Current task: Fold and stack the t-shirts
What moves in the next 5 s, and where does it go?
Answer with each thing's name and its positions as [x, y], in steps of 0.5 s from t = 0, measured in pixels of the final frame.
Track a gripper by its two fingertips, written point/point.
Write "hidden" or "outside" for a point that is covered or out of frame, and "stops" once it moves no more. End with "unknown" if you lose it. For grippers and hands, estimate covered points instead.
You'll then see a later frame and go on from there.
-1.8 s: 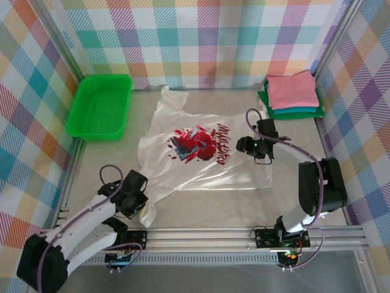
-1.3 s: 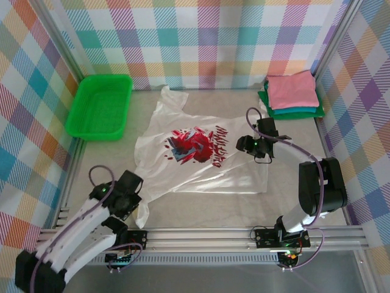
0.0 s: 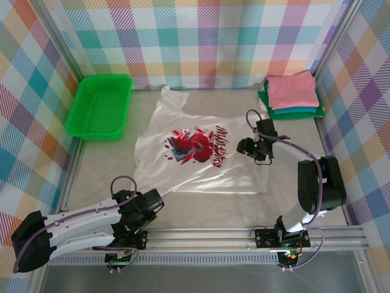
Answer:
white t-shirt with red print: [197, 152] [198, 151] [198, 151] [198, 151] [198, 151] [198, 151] [205, 156] [208, 150] [210, 147] [212, 144] [213, 142]
robot's left gripper: [141, 227]/[149, 219] [145, 216]/[145, 216] [133, 193]/[133, 193] [131, 182]/[131, 182] [134, 187]/[134, 186] [134, 190]/[134, 190] [130, 189]/[130, 189] [135, 155]/[135, 155] [167, 135]/[167, 135] [179, 118]/[179, 118] [190, 106]/[190, 106]
robot's right gripper: [240, 149]/[249, 153] [241, 150]/[250, 154] [260, 163]/[269, 171] [263, 176]/[271, 187] [258, 186]/[264, 195] [258, 190]/[259, 191] [266, 203]/[266, 203] [273, 182]/[273, 182] [275, 175]/[275, 175] [276, 169]/[276, 169] [275, 165]/[275, 165]

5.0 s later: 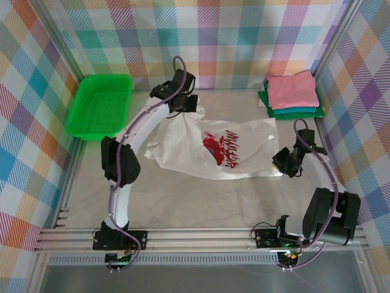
white t-shirt with red print: [213, 142] [214, 141] [214, 141] [213, 141] [203, 144] stops
robot's left gripper: [190, 106]/[190, 106] [165, 121]/[181, 123] [147, 147]/[159, 146] [155, 153]/[155, 153] [137, 161]/[138, 160] [132, 145]/[142, 142] [162, 121]/[177, 121] [158, 136]/[169, 136] [157, 134]/[157, 134] [150, 142]/[160, 141] [155, 146]/[155, 146]
robot's right gripper: [275, 165]/[276, 165] [275, 156]/[278, 160] [273, 148]/[277, 153] [269, 155]/[273, 160] [269, 159]/[272, 163] [256, 150]/[262, 154] [251, 145]/[257, 149] [250, 146]/[256, 150] [252, 146]/[258, 150] stops

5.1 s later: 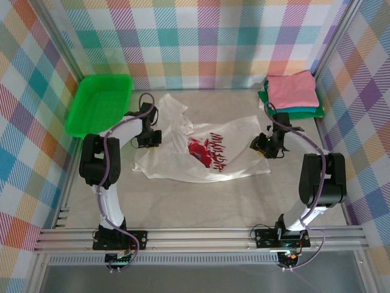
robot's left gripper: [154, 146]/[155, 146] [145, 146]/[146, 146] [132, 161]/[132, 161] [129, 184]/[135, 181] [140, 144]/[153, 141] [154, 144]/[160, 143] [154, 130]/[155, 130] [150, 127]/[155, 127] [154, 135]/[165, 135] [141, 166]/[151, 163] [137, 165]/[147, 162]
robot's right gripper: [252, 148]/[258, 152] [254, 153]/[260, 158] [258, 154]/[263, 159] [259, 155]/[265, 160] [253, 150]/[259, 155] [251, 149]/[257, 154] [251, 149]/[258, 154] [254, 150]/[260, 154] [256, 149]/[263, 153] [259, 157]/[260, 157] [266, 166]/[268, 168]

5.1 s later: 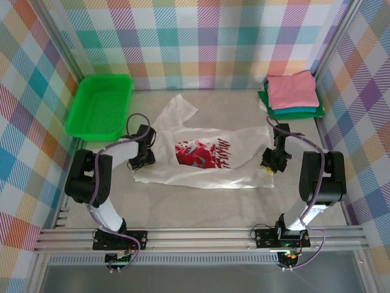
white t-shirt with red print: [202, 152] [202, 153] [201, 154] [201, 160] [201, 160] [201, 160] [201, 160] [201, 159] [202, 158] stops
robot's left gripper: [137, 165]/[147, 162] [146, 156]/[156, 153] [144, 178]/[154, 174] [149, 139]/[161, 135] [163, 101]/[177, 101] [166, 105]/[180, 103] [177, 102]/[184, 101] [180, 103]/[180, 103] [179, 86]/[179, 86] stops
robot's right gripper: [264, 167]/[268, 169] [253, 157]/[255, 158] [248, 179]/[249, 179] [245, 156]/[249, 159] [246, 127]/[252, 130] [239, 129]/[244, 132] [243, 126]/[248, 130] [247, 120]/[251, 124] [258, 116]/[264, 121] [264, 124]/[273, 129] [267, 131]/[269, 132]

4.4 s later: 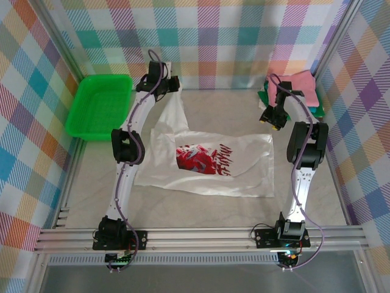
white t-shirt with red print: [202, 156] [202, 156] [202, 154] [202, 155] [202, 155] [201, 154] [202, 155] [203, 159] [204, 163] stops
robot's left gripper: [178, 83]/[178, 83] [178, 84]/[178, 84] [175, 76]/[175, 76] [169, 81]/[169, 81] [167, 82]/[167, 82] [157, 80]/[157, 80] [149, 94]/[150, 94] [147, 128]/[147, 128] [136, 137]/[136, 137] [136, 154]/[136, 154] [144, 164]/[148, 163]
robot's right gripper: [264, 122]/[273, 127] [265, 130]/[270, 133] [269, 129]/[269, 129] [268, 129]/[274, 133] [268, 133]/[268, 134] [264, 124]/[264, 124] [269, 125]/[269, 125] [268, 137]/[269, 137] [276, 138]/[277, 138] [274, 149]/[274, 149] [273, 153]/[277, 157]

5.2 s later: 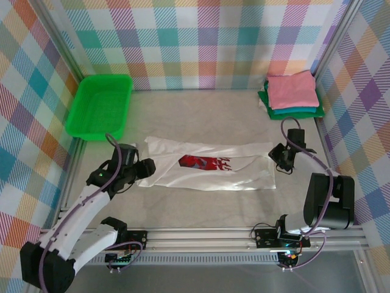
robot's left gripper: [140, 169]/[152, 166] [139, 158]/[151, 155] [147, 154]/[150, 153] [148, 158]/[154, 156] [140, 161]/[148, 159] [145, 158]/[145, 158] [146, 161]/[146, 161] [149, 164]/[155, 164] [152, 169]/[152, 169] [172, 185]/[172, 185] [164, 163]/[171, 163]
robot's right gripper: [272, 155]/[277, 159] [246, 139]/[252, 142] [246, 140]/[252, 144] [246, 139]/[252, 142] [246, 139]/[252, 142] [247, 139]/[253, 142] [247, 140]/[253, 143] [246, 140]/[253, 143] [246, 140]/[253, 143] [246, 140]/[253, 143] [240, 134]/[245, 136]

